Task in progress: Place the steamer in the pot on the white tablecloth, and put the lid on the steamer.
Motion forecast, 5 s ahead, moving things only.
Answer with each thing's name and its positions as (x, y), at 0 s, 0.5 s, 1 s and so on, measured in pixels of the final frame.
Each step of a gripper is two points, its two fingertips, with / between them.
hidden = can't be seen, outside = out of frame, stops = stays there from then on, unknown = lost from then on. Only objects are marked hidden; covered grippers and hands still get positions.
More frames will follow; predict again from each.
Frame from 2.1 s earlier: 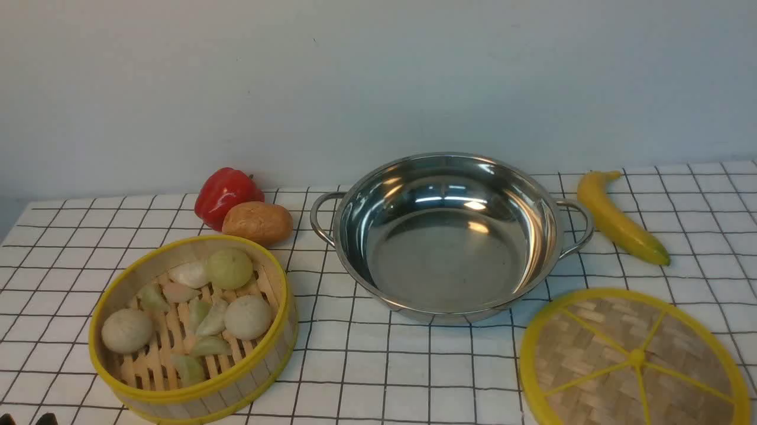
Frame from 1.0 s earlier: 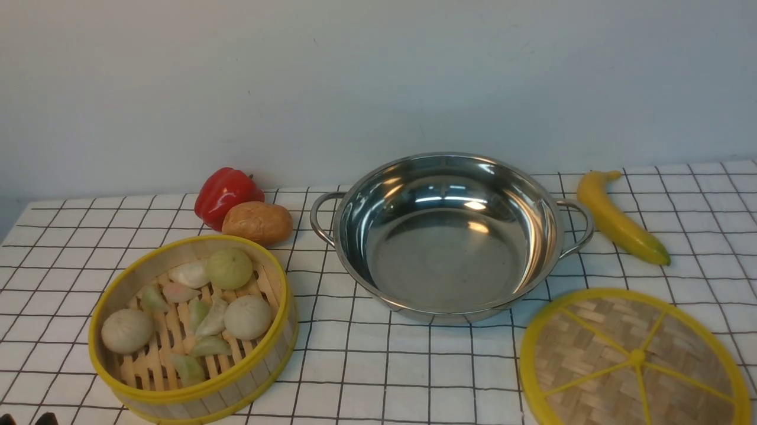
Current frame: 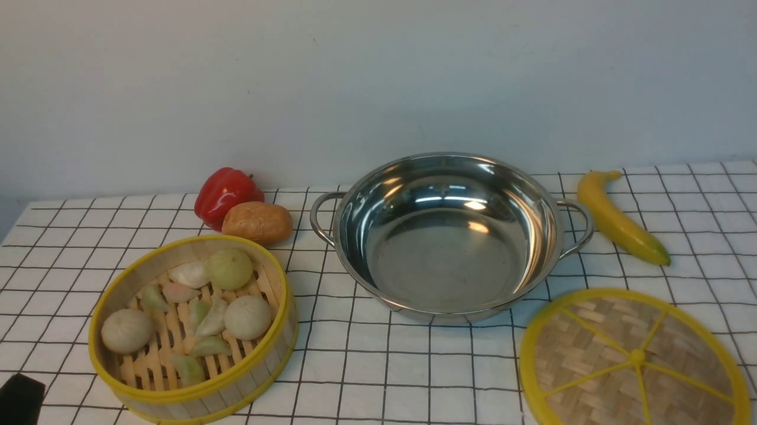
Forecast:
bamboo steamer with buns and dumplings: (193, 329) (193, 329) (193, 329) (193, 329) (193, 329) (193, 329) (193, 329) (190, 339) (167, 341) (106, 317) (146, 242)
robot's left gripper: (14, 397)/(30, 385) outside outside (53, 313)/(77, 309) (52, 330)/(76, 325) (72, 346)/(95, 340) (83, 361)/(105, 356) (93, 361)/(100, 359) (72, 362)/(76, 361) outside (1, 218)/(7, 217)

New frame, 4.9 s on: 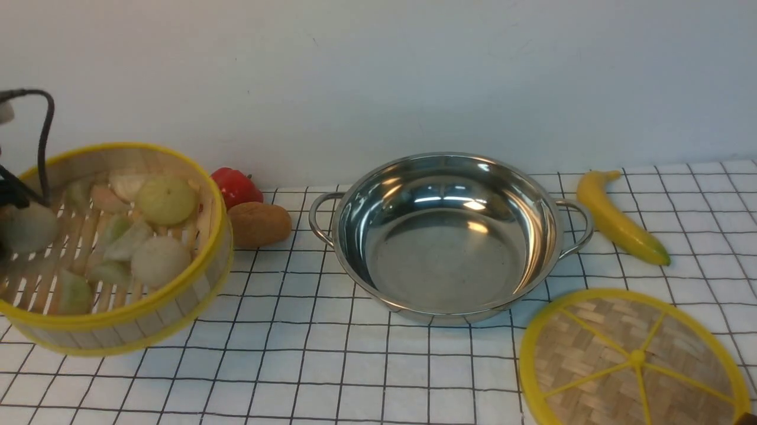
bamboo steamer with buns and dumplings: (112, 249) (283, 214) (421, 191) (433, 218) (444, 220) (444, 229) stops
robot's left gripper: outside (202, 166)/(206, 166) (339, 156)/(343, 157) (351, 185)/(354, 186) (362, 190)/(366, 190) (364, 202)/(367, 202) (365, 204)/(369, 204) (366, 202)/(374, 203) (364, 192)/(382, 194) (315, 123)/(336, 128) outside

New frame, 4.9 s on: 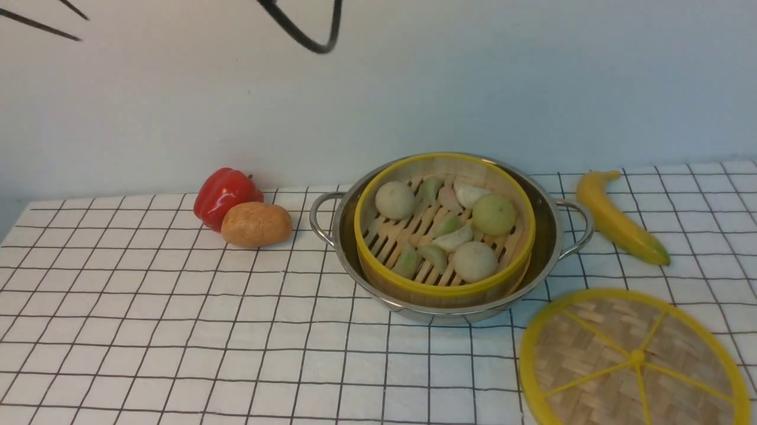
woven lid with yellow rim: (635, 365) (635, 365) (635, 365) (635, 365) (640, 366) (648, 369) (656, 371) (582, 279) (493, 195) (455, 201) (451, 217)
robot's left gripper: outside outside (15, 185)/(28, 191) (90, 350)/(105, 358) (93, 365)/(108, 373) (93, 365)/(109, 373) (93, 365)/(109, 373) (93, 365)/(109, 373) (92, 360)/(108, 368) stops
robot's right gripper: outside (687, 243)/(710, 243) (646, 334)/(671, 325) (639, 361)/(664, 353) (623, 359)/(647, 351) (624, 354)/(647, 346) (639, 362)/(654, 356) (600, 242)/(616, 238) (493, 158)/(506, 155) (441, 176)/(454, 170) (447, 188)/(459, 181)

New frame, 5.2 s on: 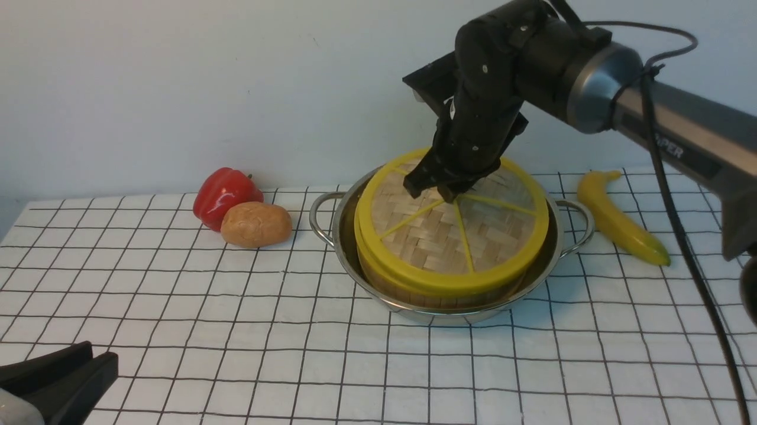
robot's right gripper: (447, 192)/(459, 186) (442, 195)/(454, 189) (442, 195)/(453, 189) (438, 194)/(449, 187) (440, 191)/(451, 184) (438, 196)/(449, 189) (436, 197)/(451, 188) (426, 143)/(472, 121) outside outside outside

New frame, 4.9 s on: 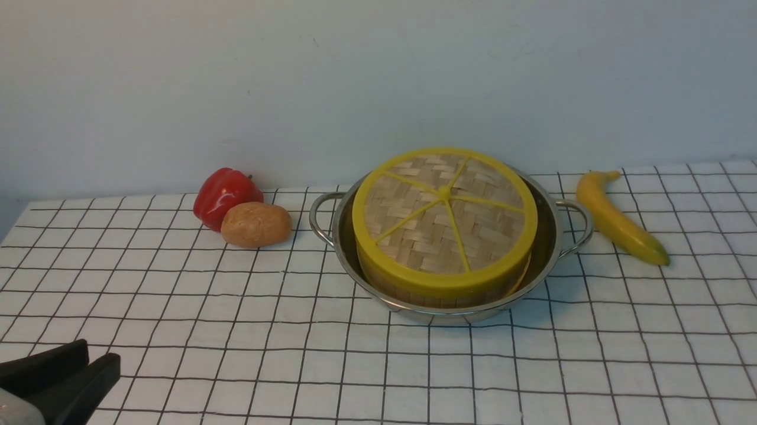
robot's left gripper: (86, 356)/(110, 368) (85, 355)/(112, 369) (83, 355)/(113, 369) (83, 354)/(114, 370) (71, 352)/(103, 367) outside/(21, 416) outside/(21, 405) stops

